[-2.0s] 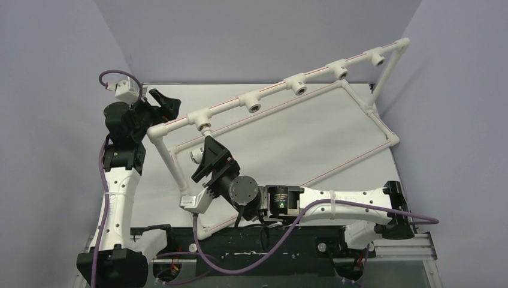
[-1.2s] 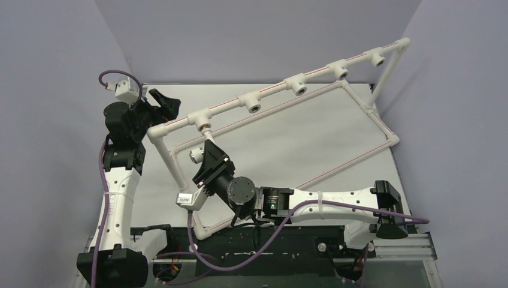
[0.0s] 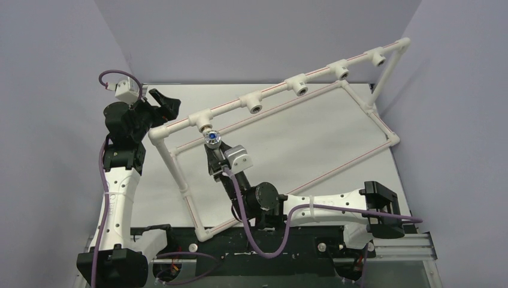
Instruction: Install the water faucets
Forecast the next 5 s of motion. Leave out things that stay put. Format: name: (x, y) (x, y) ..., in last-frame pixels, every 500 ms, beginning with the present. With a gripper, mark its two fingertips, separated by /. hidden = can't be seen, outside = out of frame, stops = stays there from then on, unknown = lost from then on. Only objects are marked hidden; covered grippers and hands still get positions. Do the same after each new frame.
robot's right gripper: (208, 143)/(217, 139) (211, 140)/(218, 140) (212, 140)/(215, 143) (213, 140)/(214, 145) (215, 144)/(221, 158) (221, 151)/(233, 161) (224, 160)/(245, 154) (223, 167)/(243, 140) (222, 177)/(228, 146) (218, 166)/(213, 148) (216, 149)/(214, 137)

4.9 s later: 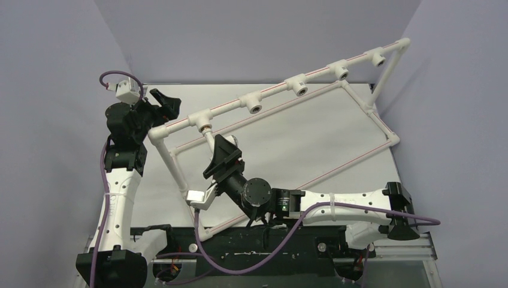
white plastic faucet with chrome knob: (219, 146) (218, 146) (216, 149) (215, 148) (213, 149) (210, 150) stops
robot's right gripper: (217, 150)/(215, 137) (213, 145)/(214, 140) (211, 147)/(217, 142) (210, 146)/(218, 143) (209, 145)/(217, 144) (209, 144)/(214, 145) (208, 142)/(209, 146) (212, 137)/(215, 148) (220, 141)/(231, 147) (216, 152)/(240, 138) (221, 159)/(240, 128)

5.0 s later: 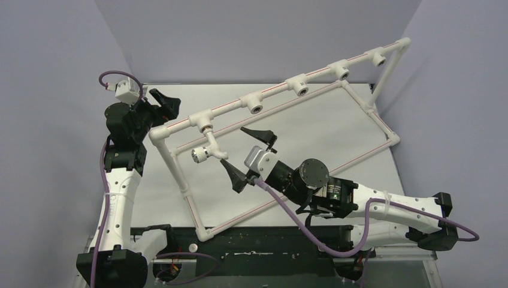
white plastic faucet with chrome knob: (208, 149) (208, 149) (208, 149) (208, 148) (208, 146) (215, 143) (219, 143) stops
robot's right gripper: (221, 160)/(240, 129) (218, 171)/(224, 139) (212, 162)/(212, 142) (210, 148)/(209, 144) (208, 147)/(213, 142) (211, 145)/(220, 141) (215, 143)/(221, 142) (215, 142)/(217, 143) (215, 142)/(218, 146) (215, 146)/(225, 150) (223, 151)/(242, 148)

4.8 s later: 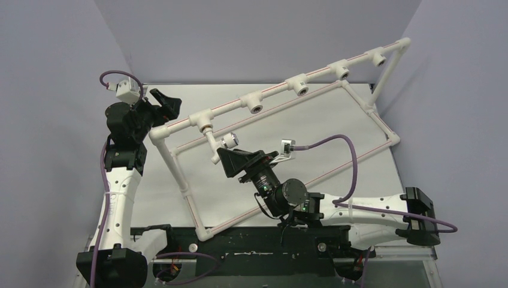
robot's right gripper: (219, 149)/(234, 149) (227, 153)/(250, 139) (225, 163)/(244, 129) (220, 170)/(222, 141) (222, 158)/(215, 142) (218, 148)/(212, 135) (215, 141)/(215, 136) (210, 145)/(216, 138) (208, 146)/(217, 141) (206, 146)/(214, 144) (206, 144)/(210, 146)

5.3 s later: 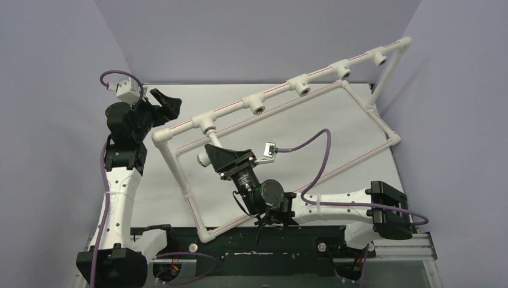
white plastic faucet with chrome knob: (211, 151) (210, 151) (210, 151) (210, 151) (210, 151) (210, 151) (210, 151) (209, 150) (209, 149) (213, 145) (222, 144)
robot's right gripper: (208, 144)/(211, 146) (217, 139)/(222, 146) (227, 141)/(243, 141) (224, 142)/(248, 123) (221, 174)/(230, 142) (224, 169)/(216, 153) (223, 153)/(214, 140) (216, 150)/(210, 142) (210, 145)/(210, 140) (211, 144)/(218, 139) (213, 144)/(221, 142)

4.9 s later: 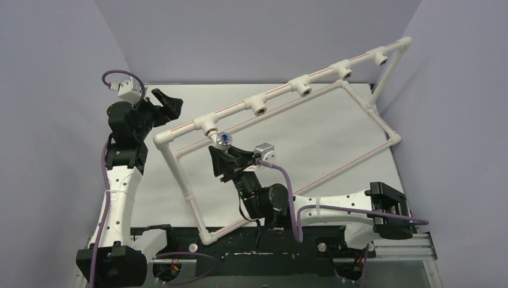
robot's right gripper: (213, 144)/(221, 141) (213, 142)/(218, 144) (212, 139)/(214, 142) (213, 140)/(220, 147) (224, 139)/(237, 143) (224, 146)/(249, 132) (225, 145)/(243, 115) (231, 151)/(229, 131) (226, 149)/(214, 137) (220, 148)/(211, 140) (214, 145)/(212, 140)

